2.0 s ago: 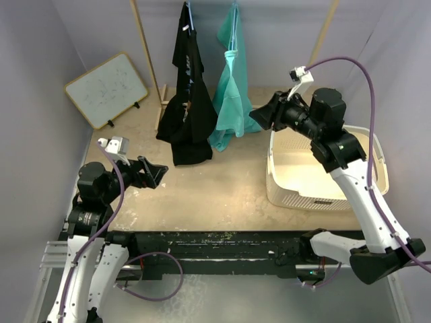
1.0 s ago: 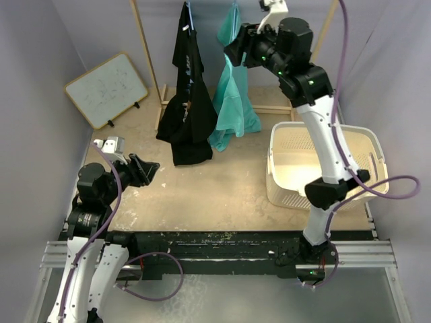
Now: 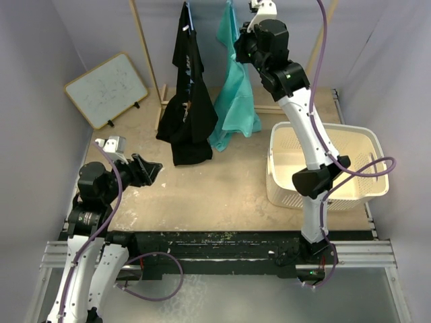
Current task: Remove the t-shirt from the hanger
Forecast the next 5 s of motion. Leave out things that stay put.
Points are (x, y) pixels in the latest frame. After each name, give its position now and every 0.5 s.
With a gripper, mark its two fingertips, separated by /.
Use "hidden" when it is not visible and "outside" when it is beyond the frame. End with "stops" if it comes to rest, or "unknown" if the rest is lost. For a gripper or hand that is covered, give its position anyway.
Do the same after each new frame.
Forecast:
teal t-shirt: (235, 91) (239, 84) (262, 87) (269, 134) (247, 167) (229, 172) (223, 171) (220, 173) (214, 174) (206, 174) (209, 171)
light blue wire hanger: (234, 26) (237, 22) (261, 28) (257, 83) (222, 124) (201, 131) (194, 131) (190, 133) (186, 135) (179, 142) (176, 142)
robot's left gripper: (147, 163)/(161, 164) (142, 162)/(163, 165) (145, 159)/(165, 166) (139, 123)/(160, 140) (134, 110)/(155, 150) (164, 103)/(173, 134) (174, 109)/(179, 132) (180, 110)/(183, 134) (186, 126)/(186, 126) (175, 133)/(175, 133) (173, 134)/(173, 134)
robot's right gripper: (237, 43)/(237, 43) (244, 38)/(244, 38) (274, 35)/(274, 35) (280, 103)/(280, 103) (263, 142)/(263, 141) (239, 138)/(239, 138) (235, 135)/(235, 135) (229, 137)/(229, 137) (228, 141)/(230, 128) (249, 150)/(261, 137) (271, 140)/(271, 140)

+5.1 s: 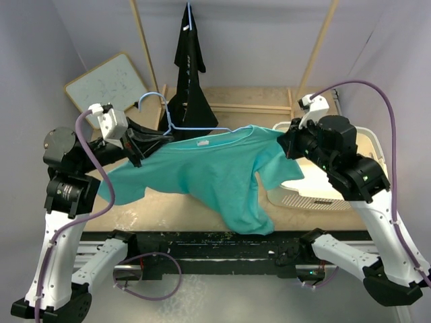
teal t-shirt: (210, 170) (202, 176) (191, 191) (197, 197) (203, 197) (201, 195) (205, 197) stops
black printed t-shirt: (189, 102) (189, 102) (189, 102) (189, 102) (189, 102) (189, 102) (189, 100) (193, 89) (190, 82) (195, 89) (194, 89)
light blue wire hanger: (175, 142) (173, 143) (178, 136) (189, 155) (201, 151) (207, 144) (230, 132) (268, 91) (309, 63) (286, 57) (285, 33)
robot's left gripper: (172, 135)/(172, 135) (164, 137)/(164, 137) (177, 131)/(177, 131) (189, 151)/(189, 151) (199, 146)/(199, 146) (197, 126)/(201, 148) (175, 133)/(188, 155) (149, 150)/(170, 161) (147, 152)/(168, 162) stops
robot's right gripper: (280, 137)/(280, 137) (265, 142)/(269, 140) (264, 150)/(275, 140) (249, 154)/(257, 140) (246, 159)/(250, 148) (251, 156)/(251, 156) (263, 152)/(263, 151) (281, 112)/(282, 112) (337, 102)/(337, 102) (289, 82)/(289, 82) (292, 52)/(293, 52)

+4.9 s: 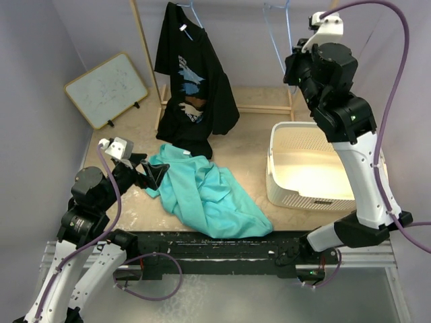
teal t-shirt: (205, 196) (205, 196) (205, 196) (205, 196) (205, 196) (205, 197) (203, 201) (203, 201) (203, 200) (205, 192) (271, 123)
light blue wire hanger: (283, 34) (296, 26) (290, 29) (295, 33) (293, 34) (294, 34) (293, 34) (294, 34) (293, 34) (293, 34) (296, 33)
robot's right gripper: (289, 58)/(290, 58) (298, 44)/(299, 44) (274, 62)/(301, 64) (226, 140)/(247, 129) (214, 175)/(232, 167) (200, 189)/(217, 180) (183, 207)/(198, 195) (178, 204)/(193, 192) (170, 213)/(185, 200) (187, 197)/(188, 197) (277, 80)/(278, 80)

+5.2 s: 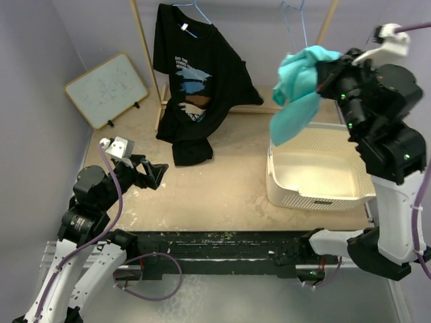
teal t-shirt: (303, 91) (326, 139) (333, 136) (340, 137) (336, 131) (324, 138) (307, 160) (302, 169) stops
robot's right gripper: (318, 63)/(318, 63) (344, 95)/(344, 95) (359, 93)/(359, 93) (371, 91)/(371, 91) (342, 106)/(343, 107) (369, 80)/(370, 80) (304, 121)/(331, 126) (276, 73)/(290, 71) (226, 49)/(245, 45) (215, 35)/(230, 30) (203, 51)/(214, 46)

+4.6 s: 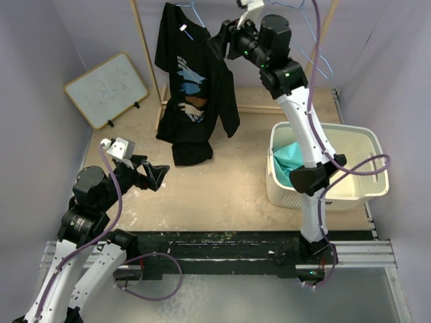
black printed t-shirt: (194, 86) (195, 85) (197, 81) (206, 84) (215, 117) (212, 157) (203, 177) (200, 188) (183, 186) stops
light blue wire hanger: (192, 26) (192, 25) (197, 19) (205, 24) (201, 71) (190, 129) (187, 156) (187, 161) (167, 160) (156, 163) (147, 165)
robot's left gripper: (148, 156)/(168, 166) (148, 156)/(168, 165) (146, 156)/(168, 166) (143, 155)/(165, 165) (141, 154)/(163, 167) (129, 141)/(153, 158) (161, 137)/(177, 157) (182, 156)/(182, 156) (158, 156)/(158, 156) (147, 160)/(147, 160) (134, 167)/(134, 167)
robot's right gripper: (207, 42)/(221, 36) (207, 48)/(213, 46) (215, 42)/(215, 42) (226, 30)/(227, 29) (236, 91)/(236, 91) (229, 145)/(229, 145) (231, 160)/(231, 160) (234, 161)/(234, 161) (231, 157)/(235, 143) (241, 137)/(241, 137) (269, 121)/(269, 121)

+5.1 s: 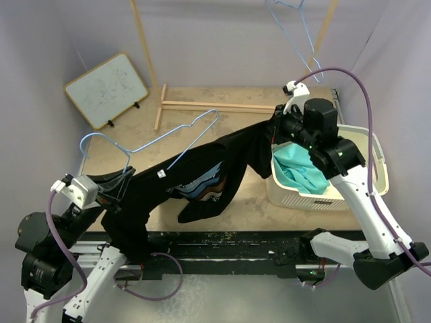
black printed t-shirt: (184, 184) (179, 197) (181, 198) (184, 195) (184, 195) (184, 196) (185, 195) (186, 196) stops
light blue wire hanger: (145, 165) (170, 152) (196, 162) (199, 159) (199, 161) (200, 160) (204, 153) (216, 133) (244, 83) (261, 33) (250, 26)
robot's left gripper: (133, 166)/(133, 166) (164, 152)/(164, 152) (187, 160)/(187, 160) (191, 157)/(191, 157) (189, 160)/(189, 160) (190, 159)/(190, 159) (194, 150)/(194, 150) (179, 134)/(191, 159) (144, 152)/(166, 166) (134, 157)/(157, 167) (133, 157)/(157, 167)
robot's right gripper: (262, 126)/(262, 126) (258, 139)/(267, 126) (243, 144)/(248, 132) (244, 148)/(249, 136) (247, 146)/(252, 134) (243, 154)/(245, 142) (241, 151)/(241, 151) (247, 148)/(248, 148) (263, 95)/(263, 95) (269, 43)/(270, 43) (257, 33)/(258, 33)

